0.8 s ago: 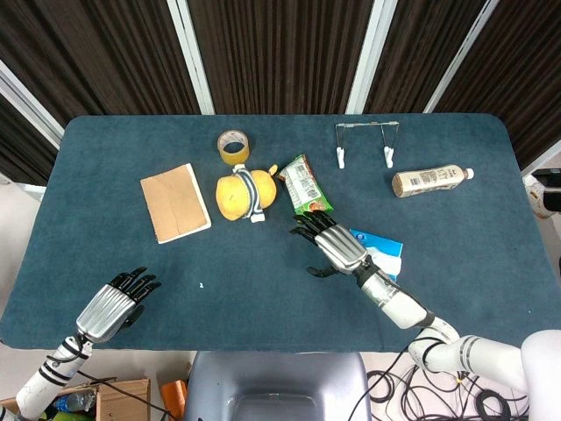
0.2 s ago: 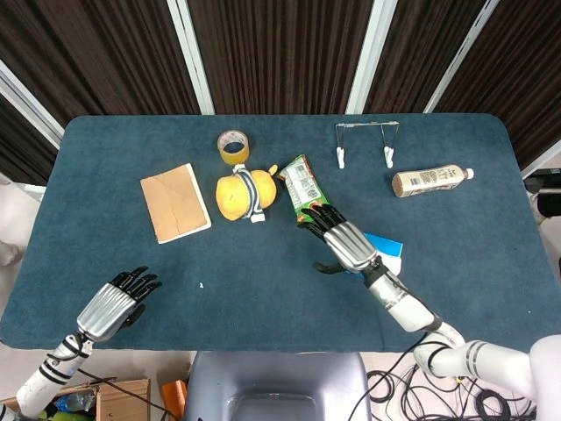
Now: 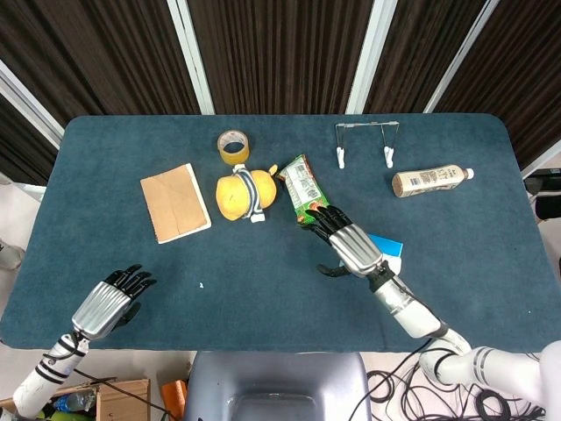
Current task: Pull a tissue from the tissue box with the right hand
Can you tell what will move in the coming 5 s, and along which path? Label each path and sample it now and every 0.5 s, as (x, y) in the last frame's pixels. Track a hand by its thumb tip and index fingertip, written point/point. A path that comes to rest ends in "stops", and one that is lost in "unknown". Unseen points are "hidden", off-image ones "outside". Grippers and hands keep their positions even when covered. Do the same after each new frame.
white tissue: (375, 258) (374, 258) (373, 258) (372, 257) (372, 256) (374, 249) (386, 242) (426, 256) (453, 276) (455, 287) (443, 296)
left robot hand: (139, 303)/(156, 281) (98, 297)/(109, 270) (85, 297)/(94, 268) (90, 300)/(99, 271) (92, 301)/(102, 273) stops
right robot hand: (317, 267)/(302, 226) (349, 278)/(336, 237) (366, 275)/(356, 237) (370, 272)/(364, 237) (376, 266)/(372, 240) (381, 255)/(379, 239) (397, 248)/(396, 233) (442, 267)/(441, 248) (471, 281)/(475, 247) (473, 274)/(494, 224) (469, 275)/(495, 221)

